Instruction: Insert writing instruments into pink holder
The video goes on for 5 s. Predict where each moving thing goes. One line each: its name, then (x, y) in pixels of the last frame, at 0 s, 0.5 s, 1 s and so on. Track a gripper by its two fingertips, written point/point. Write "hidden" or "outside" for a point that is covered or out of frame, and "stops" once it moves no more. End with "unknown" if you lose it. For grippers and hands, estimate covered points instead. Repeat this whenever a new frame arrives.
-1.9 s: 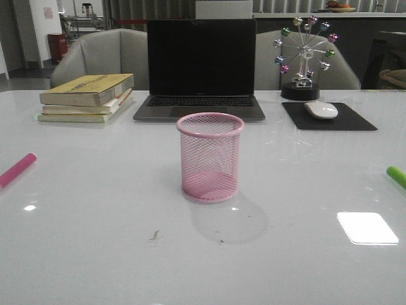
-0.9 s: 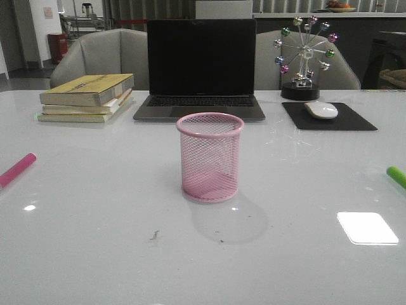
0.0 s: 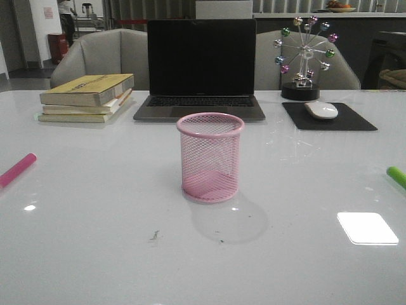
robot's right gripper: outside outside outside outside outside outside (395, 184)/outside (395, 187)/outside (395, 187)/outside (395, 188)/outside (401, 192)/outside

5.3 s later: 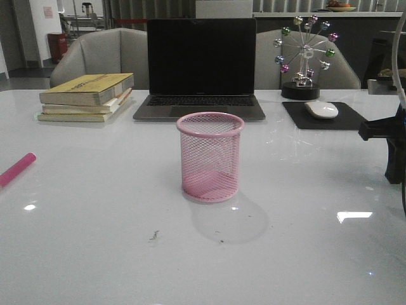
green highlighter pen: hidden hidden (270, 24) (219, 58) (208, 130) (208, 146) stops
robot's left gripper: outside outside outside outside outside outside outside outside outside outside outside/(19, 143)
robot's right gripper: (405, 192)/outside (397, 113)/outside outside (198, 6)/(218, 7) (186, 94)/(214, 91) (245, 22)/(281, 19) (405, 16)/outside outside stops

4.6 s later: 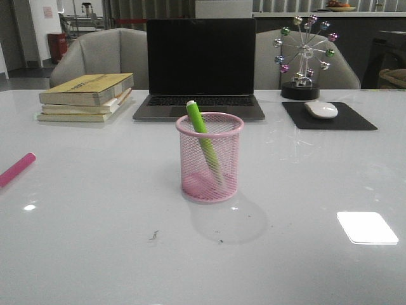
pink highlighter pen: (13, 173) (13, 173) (12, 174) (10, 174) (11, 114) (36, 45) (158, 23) (208, 70) (219, 109) (211, 144) (211, 144)
robot's left gripper: outside outside/(26, 146) (9, 165)/(40, 167) (16, 167)/(31, 167) (20, 126)/(32, 127) (35, 5)/(50, 6) outside (236, 41)/(250, 42) (231, 77)/(256, 81) (215, 40)/(242, 44) outside

